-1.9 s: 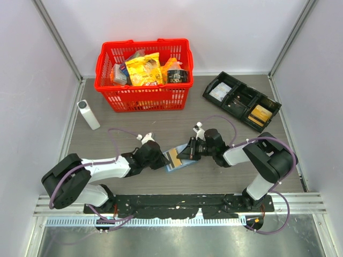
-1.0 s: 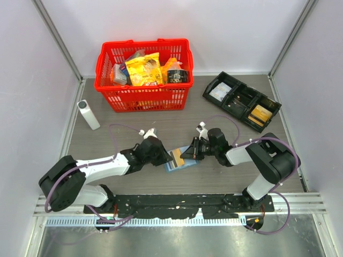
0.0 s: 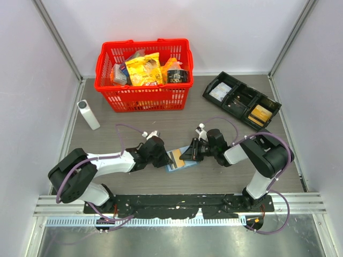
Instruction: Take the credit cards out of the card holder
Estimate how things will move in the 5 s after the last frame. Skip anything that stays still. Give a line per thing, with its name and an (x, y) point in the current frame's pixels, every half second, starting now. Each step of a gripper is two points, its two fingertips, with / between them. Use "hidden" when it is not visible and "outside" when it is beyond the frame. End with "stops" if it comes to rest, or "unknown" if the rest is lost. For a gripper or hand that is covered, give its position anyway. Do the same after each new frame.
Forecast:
blue card holder: (181, 158) (183, 157) (194, 150) (188, 158) (185, 157) stops
gold credit card: (177, 158) (182, 156) (192, 149) (186, 158) (182, 157) (188, 153) (194, 147) (192, 145) hidden hidden (172, 133)
robot's left gripper: (172, 162)/(172, 162) (171, 162)/(171, 162) (168, 155)/(170, 154) (172, 156)/(177, 154) (176, 164)/(176, 164) (177, 163)/(177, 163) (173, 164)/(175, 163) (164, 137)/(179, 130) (169, 139)/(181, 129) (176, 139)/(178, 137) (170, 133)/(170, 133)
robot's right gripper: (180, 158)/(181, 159) (186, 156)/(186, 156) (197, 147)/(197, 147) (191, 157)/(191, 157) (185, 157)/(185, 157) (191, 154)/(191, 154) (198, 148)/(198, 148) (193, 146)/(193, 146) (186, 144)/(187, 144) (184, 143)/(184, 143) (179, 145)/(194, 131)

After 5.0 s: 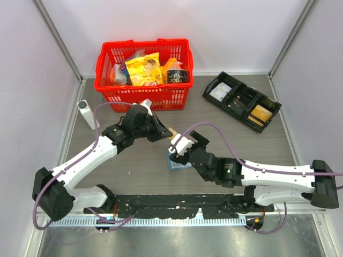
gold credit card: (172, 134) (170, 129) (173, 124) (174, 123) (177, 123) (216, 109) (253, 110) (261, 113) stops
robot's left gripper: (172, 134)/(172, 134) (165, 127)/(165, 127) (166, 123)/(166, 123) (167, 122)/(167, 122) (166, 125)/(171, 123) (128, 127)/(142, 120) (113, 149)/(130, 141) (105, 149)/(123, 142) (108, 139)/(125, 135) (112, 140)/(129, 136) (118, 142)/(134, 138)
robot's right gripper: (178, 147)/(192, 132) (191, 129)/(211, 123) (174, 134)/(186, 129) (177, 129)/(182, 126) (182, 124)/(182, 124) (215, 109)/(215, 109) (260, 105)/(260, 105) (266, 108)/(266, 108) (259, 106)/(260, 106) (264, 106)/(266, 108) (274, 108)/(278, 113)

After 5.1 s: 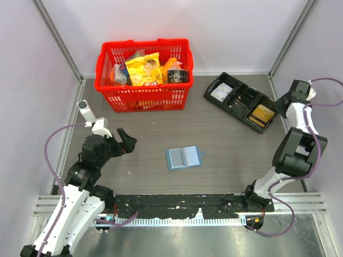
blue card holder: (184, 158) (184, 158) (184, 158) (184, 158) (185, 158) (186, 158) (187, 157) (188, 157) stops
robot's left gripper: (120, 143)/(136, 139) (142, 150)/(156, 148) (165, 154)/(176, 154) (167, 160)/(173, 160) (165, 165)/(170, 164) (167, 165)/(170, 164) (169, 165)/(169, 165) (169, 165)/(169, 165) (168, 166)/(168, 166) (167, 164)/(172, 163) (169, 157)/(173, 155)
robot's right gripper: (275, 108)/(280, 113) (230, 109)/(239, 114) (193, 145)/(199, 146) (181, 158)/(186, 158) (178, 161)/(184, 161) (177, 161)/(185, 160) (174, 162)/(185, 159) (179, 159)/(189, 157) (188, 158)/(191, 157) (188, 155)/(192, 154) (191, 155)/(196, 155)

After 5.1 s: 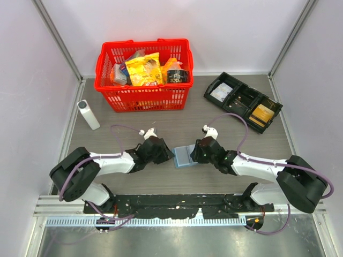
robot's left gripper: (169, 157)/(174, 155) (175, 157)/(179, 155) (179, 156)/(180, 156) (172, 156)/(174, 155) (170, 162)/(173, 161) (171, 162)/(175, 160) (170, 162)/(175, 160) (172, 162)/(176, 160) (178, 159)/(182, 157) (176, 162)/(178, 161) (169, 164)/(172, 163)
robot's right gripper: (191, 155)/(196, 155) (191, 153)/(194, 154) (190, 153)/(194, 154) (183, 160)/(187, 160) (182, 160)/(186, 160) (183, 159)/(187, 159) (191, 157)/(195, 157) (192, 157)/(195, 157) (191, 157)/(194, 157) (193, 158)/(197, 158) (194, 155)/(199, 156)

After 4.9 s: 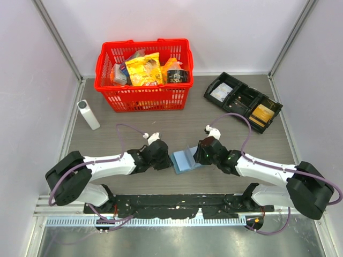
robot's left gripper: (170, 164)/(172, 164) (175, 157)/(179, 156) (181, 156)/(186, 154) (183, 156)/(188, 154) (177, 160)/(184, 158) (174, 163)/(181, 160) (176, 161)/(182, 160) (179, 160)/(184, 159) (184, 156)/(188, 155) (186, 157)/(188, 157) (189, 160)/(189, 160)

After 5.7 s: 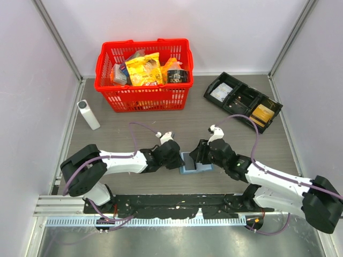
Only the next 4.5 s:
blue card holder: (196, 162) (195, 162) (195, 162) (195, 162) (196, 162) (196, 162) (196, 162) (196, 162) (194, 162) (189, 162)
black credit card: (190, 162) (187, 162) (188, 162) (189, 162) (189, 162) (190, 162) (190, 162) (191, 161) (195, 160) (202, 157)
robot's left gripper: (184, 163)/(184, 163) (181, 165)/(181, 165) (182, 165)/(182, 165) (183, 165)/(183, 165) (182, 164)/(182, 164) (183, 165)/(183, 165) (183, 164)/(183, 164) (183, 164)/(183, 164) (180, 164)/(180, 164) (173, 164)/(174, 164)
robot's right gripper: (191, 154)/(197, 154) (191, 159)/(196, 160) (190, 160)/(193, 161) (192, 162)/(193, 162) (193, 161)/(193, 161) (192, 161)/(193, 162) (192, 161)/(193, 162) (194, 161)/(194, 161) (199, 161)/(199, 161) (206, 156)/(206, 156)

